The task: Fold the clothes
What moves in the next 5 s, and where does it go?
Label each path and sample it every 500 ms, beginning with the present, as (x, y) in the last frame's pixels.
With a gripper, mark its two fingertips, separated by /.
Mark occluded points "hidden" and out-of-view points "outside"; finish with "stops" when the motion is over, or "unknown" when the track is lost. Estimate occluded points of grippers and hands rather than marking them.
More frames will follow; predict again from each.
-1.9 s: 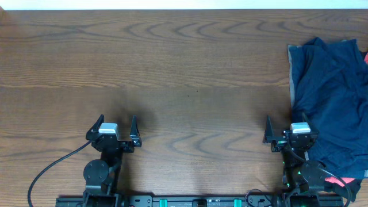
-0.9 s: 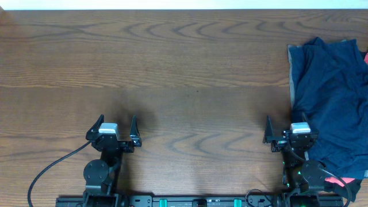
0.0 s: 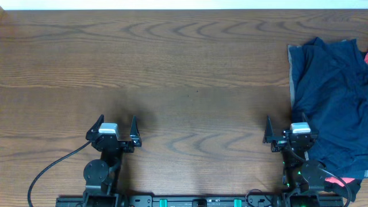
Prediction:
robot's left gripper: (104, 116)/(135, 117) (104, 116)/(135, 117) (106, 116)/(136, 118) (105, 111)/(136, 113) (106, 106)/(137, 108) (107, 110)/(137, 110) stops
robot's right gripper: (268, 116)/(301, 113) (268, 116)/(301, 113) (268, 115)/(300, 114) (279, 101)/(314, 103) (273, 82)/(307, 82) (298, 89)/(321, 95) (308, 103)/(308, 103) (297, 70)/(297, 70) (262, 70)/(272, 70) (265, 82)/(285, 83) (284, 86)/(294, 88)

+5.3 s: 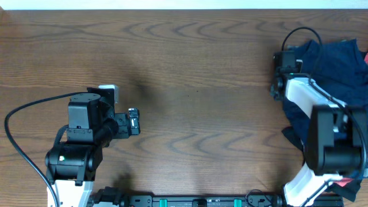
navy blue shorts: (331, 101) (316, 95) (293, 92) (292, 92) (290, 92) (289, 92) (265, 95) (192, 105) (136, 114) stops
robot's left gripper: (108, 112)/(138, 112) (108, 112)/(138, 112) (111, 112)/(141, 112) (143, 112)/(168, 111) (194, 121)/(217, 118) (233, 137)/(246, 136) (209, 135)/(210, 135) (104, 99)/(105, 99) (94, 127)/(110, 105) (122, 147)/(142, 129) (124, 146)/(145, 129)
robot's right gripper: (292, 89)/(292, 89) (243, 45)/(243, 45) (191, 52)/(219, 48) (274, 68)/(307, 76) (316, 88)/(348, 105) (318, 90)/(350, 107) (318, 91)/(350, 108) (312, 88)/(344, 104) (271, 87)/(298, 92) (229, 100)/(252, 101) (219, 102)/(221, 102)

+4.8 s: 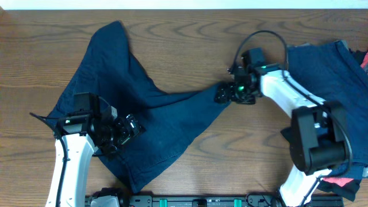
navy blue shorts: (136, 114) (148, 116) (175, 118) (175, 118) (175, 118) (178, 116) (191, 108) (207, 102) (210, 101) stops
robot's left gripper: (125, 147)/(145, 130) (124, 144)/(144, 128) (123, 137)/(143, 121) (122, 130)/(142, 115) (122, 131)/(142, 116) (123, 132)/(143, 117) (122, 133)/(142, 117) (121, 133)/(141, 117) (129, 129)/(150, 117) (150, 133)/(172, 125) (153, 130)/(174, 122)
robot's right gripper: (215, 100)/(235, 101) (247, 114)/(247, 114) (262, 129)/(274, 131) (219, 66)/(240, 63) (187, 66)/(203, 62) (185, 76)/(185, 76) (202, 53)/(203, 52) (227, 81)/(247, 78) (257, 93)/(281, 98) (248, 79)/(271, 83) (231, 75)/(247, 75)

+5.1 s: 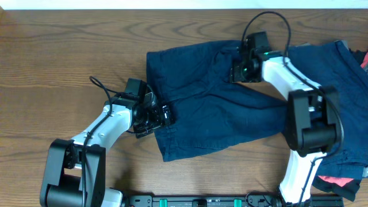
navy blue shorts: (210, 101) (219, 97) (228, 94) (228, 94) (221, 90) (209, 91) (195, 95) (191, 97) stops
robot's left gripper: (153, 130)/(174, 122) (153, 130)/(175, 122) (153, 130)/(175, 122) (168, 138)/(189, 132) (173, 135)/(173, 135) (123, 116)/(124, 115) (121, 124)/(122, 123) (122, 126)/(122, 126) (122, 126)/(122, 126) (125, 121)/(126, 121) (125, 123)/(125, 123)
robot's right gripper: (229, 75)/(244, 75) (262, 77)/(262, 77) (288, 62)/(316, 68) (269, 86)/(299, 92) (265, 90)/(294, 96) (240, 100)/(266, 101) (220, 110)/(239, 107) (216, 121)/(231, 117) (227, 115)/(227, 115) (225, 87)/(242, 83) (212, 118)/(227, 110)

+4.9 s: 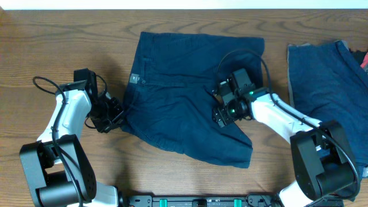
navy blue shorts: (191, 97) (193, 95) (191, 84) (191, 82) (191, 83) (191, 83) (191, 83) (191, 84) (192, 85) (193, 87) (194, 88)
robot's left gripper: (125, 123)/(125, 122) (125, 124)/(126, 123) (125, 124)/(126, 123) (124, 124)/(124, 124) (124, 124)/(124, 124) (124, 125)/(124, 124) (124, 125)/(124, 124) (124, 125)/(124, 124) (126, 125)/(126, 125) (127, 127)/(127, 126) (117, 133)/(130, 123)
robot's right gripper: (214, 119)/(229, 111) (223, 108)/(223, 108) (232, 72)/(260, 66) (240, 126)/(262, 124) (243, 131)/(243, 131) (251, 99)/(255, 100) (243, 132)/(265, 137) (247, 135)/(247, 135) (266, 111)/(266, 111) (267, 138)/(267, 138) (266, 132)/(294, 144)

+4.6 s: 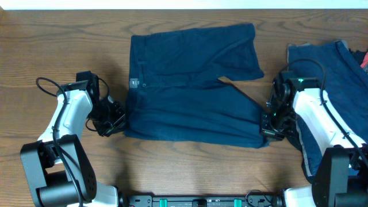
navy blue shorts: (193, 87) (194, 88) (195, 90) (195, 91) (195, 91) (195, 91) (195, 92) (195, 94) (194, 95) (192, 94) (188, 91)
robot's left gripper: (126, 128)/(128, 127) (115, 131)/(129, 121) (127, 148)/(138, 135) (129, 148)/(138, 135) (131, 146)/(138, 134) (135, 143)/(135, 143) (136, 140)/(136, 139) (137, 147)/(137, 147) (137, 150)/(138, 149) (137, 151)/(138, 150) (128, 140)/(128, 140)
robot's right gripper: (268, 142)/(268, 142) (266, 127)/(294, 141) (254, 125)/(273, 147) (250, 133)/(266, 157) (249, 133)/(265, 157) (249, 134)/(265, 158) (248, 145)/(264, 170) (257, 145)/(267, 163) (260, 141)/(267, 154) (263, 146)/(263, 146) (271, 122)/(271, 122)

